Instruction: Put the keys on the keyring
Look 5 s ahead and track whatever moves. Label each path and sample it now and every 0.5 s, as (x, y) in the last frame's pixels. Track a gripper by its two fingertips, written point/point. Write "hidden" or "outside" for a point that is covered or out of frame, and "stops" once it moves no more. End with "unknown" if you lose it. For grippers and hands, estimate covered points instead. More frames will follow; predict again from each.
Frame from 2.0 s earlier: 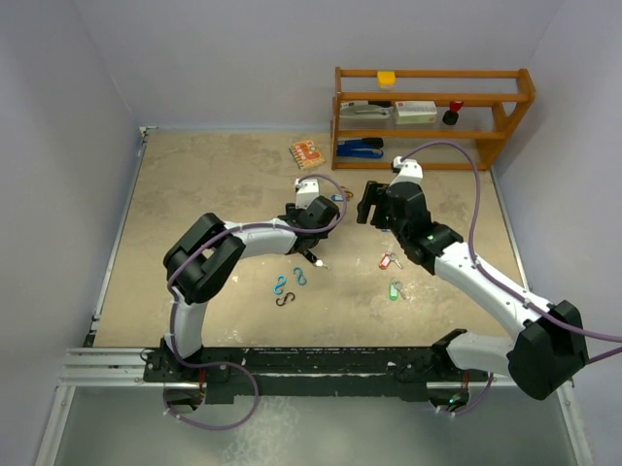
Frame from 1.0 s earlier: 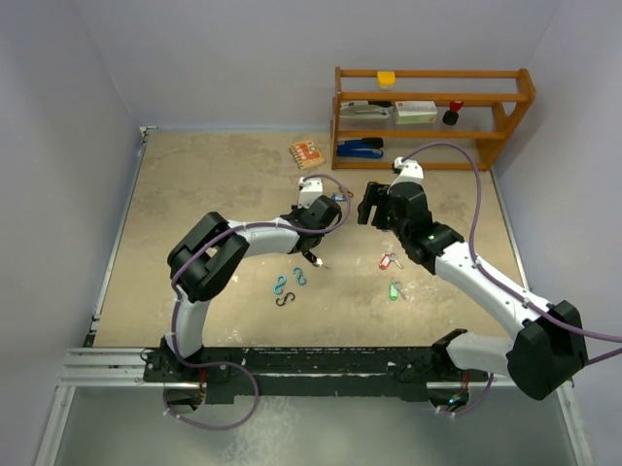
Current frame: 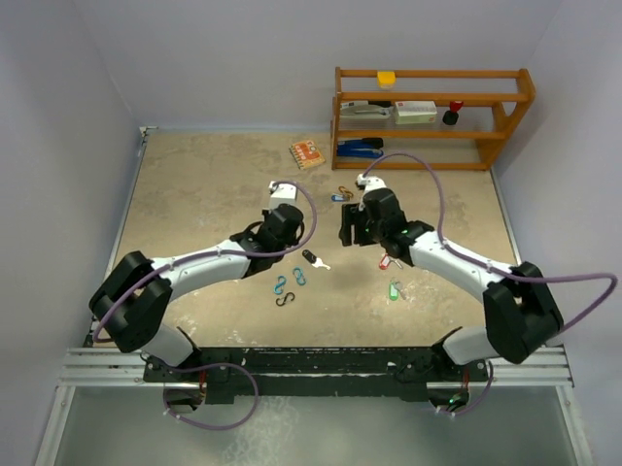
robot's left gripper: (286, 226)/(288, 227) (268, 236)/(270, 237) (259, 237)/(261, 237) (258, 238)/(260, 238) (258, 238)/(260, 238) stops
robot's right gripper: (340, 235)/(361, 231) (307, 253)/(326, 245) (305, 255)/(321, 249) (310, 256)/(322, 252) (311, 257)/(319, 254) (314, 254)/(315, 254) (319, 247)/(319, 247) (324, 235)/(324, 235) (324, 236)/(326, 235) (316, 250)/(333, 243) (307, 245)/(321, 239)

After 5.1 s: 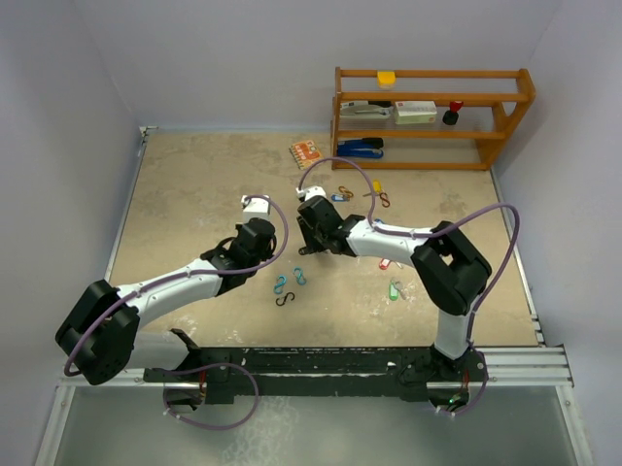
key with black tag: (312, 250) (313, 250) (313, 250) (317, 243) (321, 234) (320, 239) (317, 241) stops
orange S-shaped clip: hidden hidden hidden hidden hidden (294, 236) (298, 238) (302, 240) (308, 239) stops
robot's left gripper: (262, 240)/(264, 240) (262, 240)/(264, 240) (262, 240)/(263, 240) (262, 240)/(264, 240) (280, 242)/(282, 243) (294, 239)/(295, 239) (299, 239)/(300, 240) (302, 236)/(304, 237) (307, 234)/(308, 235) stops
robot's right gripper: (311, 243)/(323, 238) (309, 240)/(318, 236) (311, 243)/(317, 241) (318, 241)/(318, 241) (323, 228)/(323, 228) (318, 233)/(318, 233) (315, 235)/(315, 235) (312, 236)/(312, 236) stops

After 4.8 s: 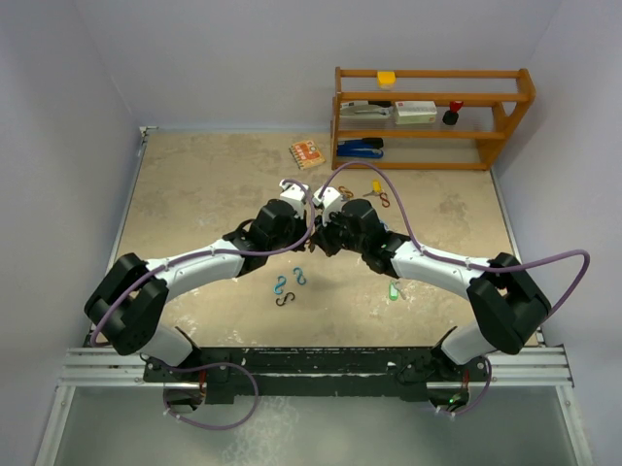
key with black tag: (313, 244) (313, 244) (313, 244) (313, 244) (314, 246) (314, 244) (310, 236) (303, 225) (297, 213) (294, 208) (294, 208)
orange S-shaped clip: (310, 241) (310, 241) (310, 240) (310, 239) (309, 245) (310, 246) (309, 235) (304, 218) (298, 201) (295, 193) (295, 193)
robot's left gripper: (309, 235)/(310, 235) (309, 231)/(311, 231) (309, 230)/(311, 230) (309, 229)/(311, 229) (306, 225)/(314, 226) (294, 217)/(306, 217) (257, 219)/(281, 213) (251, 228)/(277, 221) (250, 231)/(276, 223) (263, 256)/(289, 254) (268, 275)/(295, 276)
robot's right gripper: (311, 238)/(311, 238) (310, 238)/(310, 238) (310, 238)/(310, 238) (310, 238)/(310, 238) (310, 238)/(310, 238) (310, 239)/(310, 239) (315, 239)/(315, 239) (302, 207)/(302, 207) (295, 195)/(309, 188) (320, 215)/(339, 208) (336, 225)/(356, 219)

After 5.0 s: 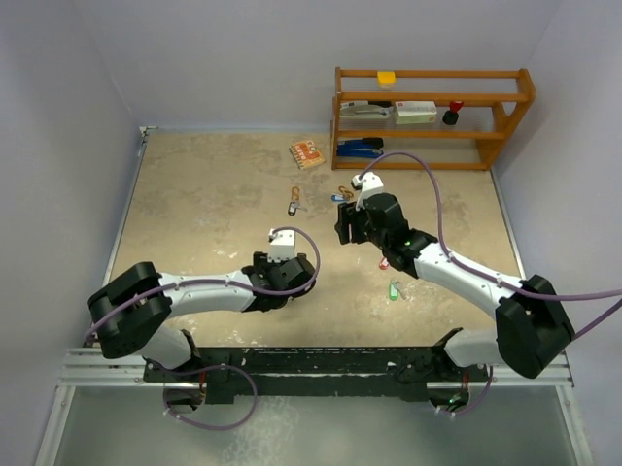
robot's left gripper: (268, 276)/(295, 277) (266, 282)/(287, 284) (273, 282)/(286, 282) (279, 281)/(283, 282) (280, 281)/(282, 281) (289, 250)/(290, 250) stops
robot's right gripper: (336, 226)/(356, 220) (338, 228)/(358, 222) (341, 227)/(361, 221) (347, 229)/(368, 223) (349, 230)/(371, 224) (372, 247)/(391, 246) (384, 250)/(402, 251) (381, 250)/(395, 251) (382, 251)/(391, 251) (386, 242)/(396, 243) (384, 254)/(403, 256)

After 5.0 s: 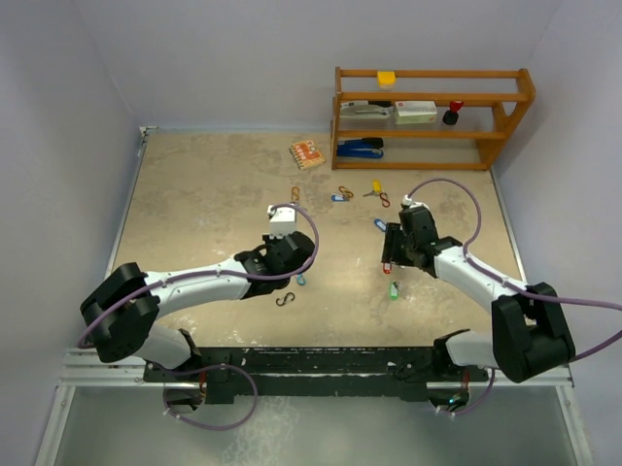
key with red tag: (391, 265) (390, 267) (385, 259) stops
robot's right gripper: (383, 256)/(403, 258) (376, 264)/(396, 267) (364, 251)/(382, 254) (364, 240)/(383, 242) (379, 249)/(391, 250) (384, 252)/(393, 253) (384, 247)/(392, 248) (384, 241)/(392, 242) (384, 239)/(392, 239) (375, 241)/(384, 240) (379, 244)/(387, 243)

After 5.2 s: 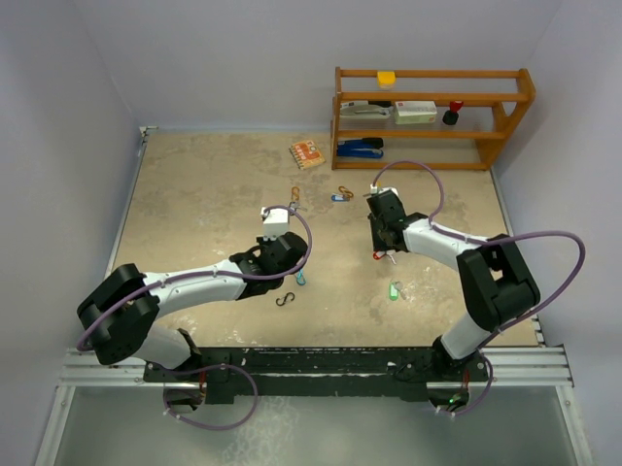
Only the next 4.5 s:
key with red tag: (384, 255) (384, 254) (384, 252) (370, 237) (346, 240) (341, 244) (336, 248) stops
robot's left gripper: (283, 251)/(284, 251) (283, 251)/(284, 251) (283, 251)/(284, 251) (290, 249)/(292, 249) (305, 238)/(307, 238) (320, 236)/(321, 236) (326, 234)/(327, 234) (328, 236)/(330, 236) stops
robot's right gripper: (379, 245)/(387, 243) (381, 246)/(385, 245) (387, 239)/(387, 239) (369, 229)/(369, 229) (346, 233)/(346, 233) (338, 235)/(338, 235) (336, 240)/(336, 240) stops

